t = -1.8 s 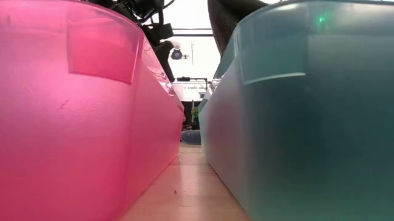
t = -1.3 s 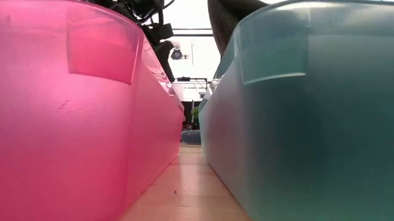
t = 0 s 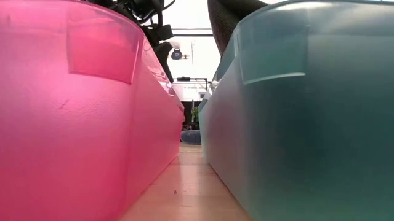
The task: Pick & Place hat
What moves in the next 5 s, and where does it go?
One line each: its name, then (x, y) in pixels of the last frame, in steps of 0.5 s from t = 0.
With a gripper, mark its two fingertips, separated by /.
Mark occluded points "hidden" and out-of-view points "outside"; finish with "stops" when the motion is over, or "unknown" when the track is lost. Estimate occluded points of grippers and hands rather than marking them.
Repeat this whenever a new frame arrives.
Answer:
dark navy cap: hidden hidden hidden hidden hidden hidden (214, 67) (213, 74) (207, 71) (205, 75) (200, 77)
left gripper: (173, 83)/(163, 86) (173, 83)/(163, 86) (173, 83)/(163, 86) (173, 83)/(163, 86) (173, 83)/(163, 86) (180, 75)/(171, 78) (195, 57)/(189, 61) (198, 53)/(192, 56) (197, 59)/(192, 63) (191, 65)/(188, 67) (186, 67)/(183, 69)

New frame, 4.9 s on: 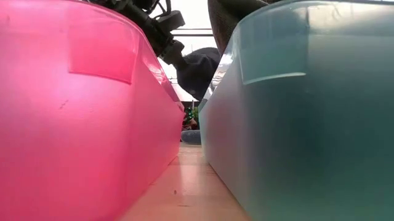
dark navy cap: (203, 74) (191, 83) (174, 59) (157, 36) (135, 37) (113, 59) (90, 95) (68, 132) stops
left gripper: (187, 67)/(183, 69) (183, 58)/(180, 60) (173, 23)/(169, 25) outside outside outside outside outside (142, 23)/(124, 21) (176, 71)/(160, 72) (175, 74)/(160, 75)

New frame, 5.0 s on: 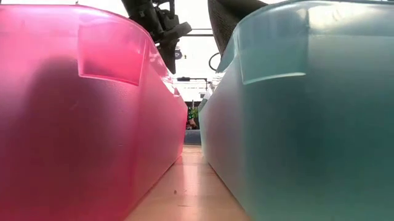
dark blue-grey cap: (197, 136) (197, 136) (197, 136) (195, 133) (191, 127) (187, 124) (186, 124) (186, 123) (182, 122) (178, 122) (181, 131)
left gripper: (175, 74)/(160, 75) (174, 74)/(160, 75) (174, 74)/(160, 76) (173, 77)/(158, 79) (168, 86)/(153, 86) (170, 93)/(156, 93) (173, 95)/(160, 95) (177, 94)/(166, 95) (177, 92)/(168, 94) (172, 92)/(164, 93) (156, 96)/(148, 96)
right gripper: outside outside (207, 125)/(216, 127) (202, 125)/(207, 127) (190, 111)/(195, 114) (182, 102)/(187, 105) (180, 98)/(184, 102) (182, 100)/(185, 104) (180, 97)/(183, 101) (178, 95)/(182, 99) (180, 103)/(186, 108)

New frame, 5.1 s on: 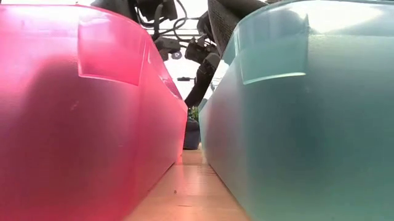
dark navy cap: (68, 132) (68, 132) (68, 132) (68, 132) (68, 132) (68, 132) (68, 132) (68, 132) (108, 134) (148, 135) (148, 135)
dark blue-grey cap: (182, 133) (182, 133) (182, 133) (182, 117) (183, 97) (126, 43) (98, 52) (77, 74) (72, 87) (68, 101) (66, 106)
pink plastic bin: (88, 114) (88, 114) (88, 114) (88, 114) (88, 114) (88, 114) (88, 114) (88, 114) (101, 112) (113, 110) (113, 110)
left gripper: (152, 96)/(145, 96) (151, 98)/(143, 98) (165, 112)/(158, 112) (171, 98)/(165, 99) (175, 77)/(171, 79) outside outside outside outside outside outside

